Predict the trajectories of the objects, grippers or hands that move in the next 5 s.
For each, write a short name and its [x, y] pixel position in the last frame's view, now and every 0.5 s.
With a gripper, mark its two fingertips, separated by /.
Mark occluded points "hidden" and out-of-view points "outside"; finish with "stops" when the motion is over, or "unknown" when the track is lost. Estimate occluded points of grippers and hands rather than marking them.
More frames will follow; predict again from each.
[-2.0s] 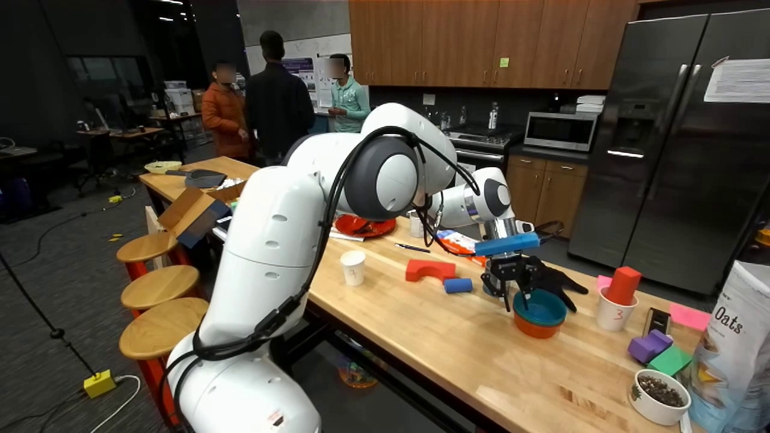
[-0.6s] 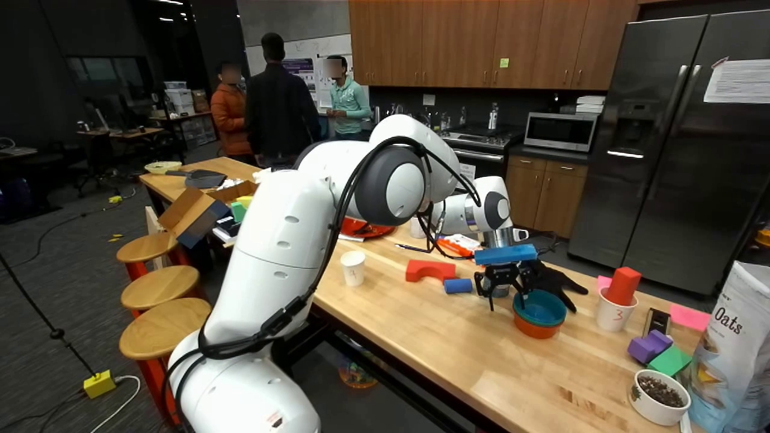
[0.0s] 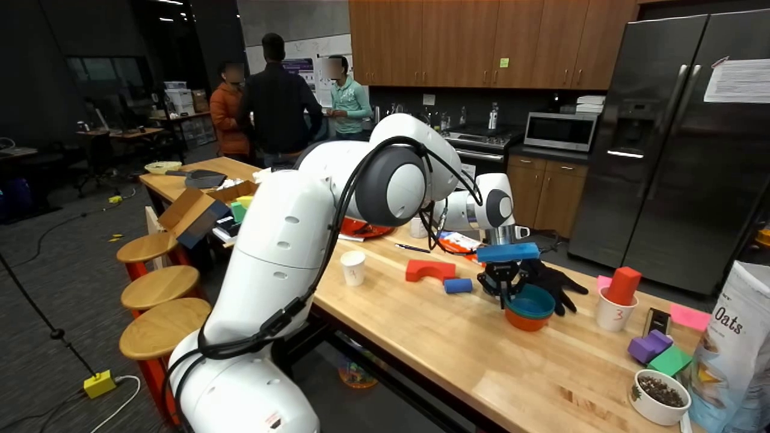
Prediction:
teal bowl: [529, 303] [527, 297] [510, 281] [472, 285] [436, 286] [406, 284] [416, 292] stops
orange bowl: [528, 314] [526, 307] [509, 292] [471, 295] [437, 296] [412, 291] [416, 302] stops
gripper: [510, 308]/[505, 308] [509, 303]/[505, 303] [492, 289]/[489, 290] [461, 283]/[457, 284] [423, 295]/[420, 296] [403, 298]/[395, 300] [407, 297]/[394, 300] [416, 297]/[394, 300] [415, 297]/[394, 300] [416, 297]/[395, 300] [425, 266]/[407, 277]

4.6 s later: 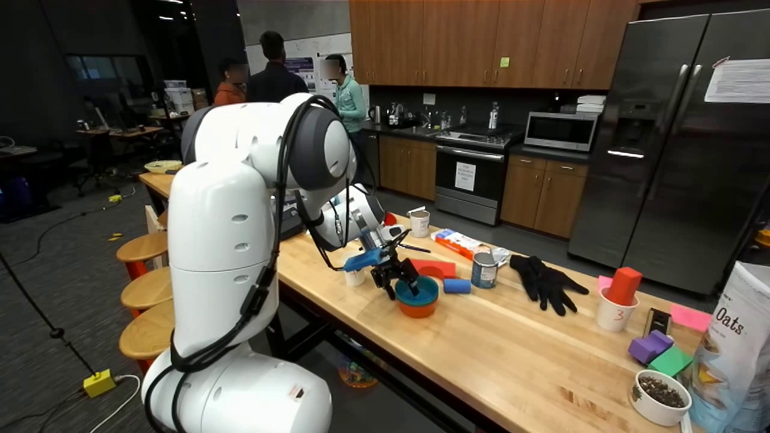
gripper: [417, 295]/[396, 298] [425, 258]/[408, 270] [408, 239]/[397, 255] [379, 232]/[375, 250] [356, 236]/[356, 252] [338, 252]/[342, 265] [333, 271]/[337, 280] [326, 278]/[331, 285] [326, 278]/[331, 286] [315, 238]/[325, 250] [300, 214]/[310, 227]

